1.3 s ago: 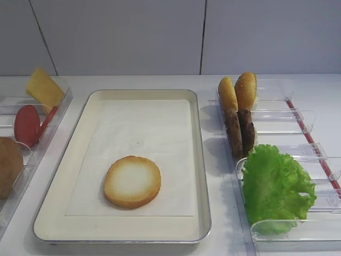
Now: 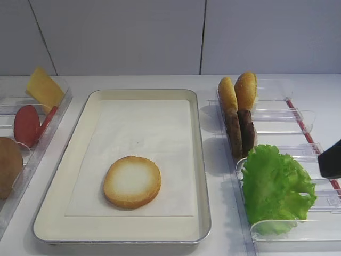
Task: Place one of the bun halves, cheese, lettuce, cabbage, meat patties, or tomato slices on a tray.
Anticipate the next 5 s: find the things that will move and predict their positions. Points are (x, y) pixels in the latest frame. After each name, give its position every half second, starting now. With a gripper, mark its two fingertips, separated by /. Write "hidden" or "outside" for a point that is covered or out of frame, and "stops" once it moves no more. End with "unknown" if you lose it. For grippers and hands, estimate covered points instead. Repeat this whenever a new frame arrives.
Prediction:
green lettuce leaf: (268, 187) (268, 187) (268, 187) (268, 187) (232, 158) (175, 160) (113, 173) (126, 176) (129, 173) (131, 176) (133, 179)
robot's right gripper: (334, 171)/outside (281, 190)/(318, 199) (253, 173)/(287, 177) (264, 167)/(272, 168) (251, 140)/(255, 140) (140, 135)/(144, 135) (105, 149)/(109, 150) (137, 156)/(140, 156) (138, 154)/(141, 154) (141, 157)/(144, 157) (142, 159)/(170, 151)

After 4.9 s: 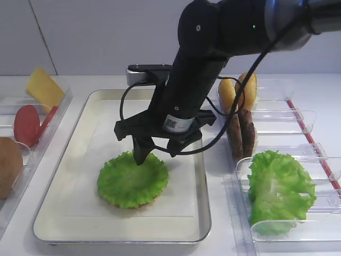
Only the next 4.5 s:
robot's right gripper: (140, 160)/(167, 154) (147, 122)/(175, 112) (176, 86)/(207, 75) (333, 49)/outside outside outside stops

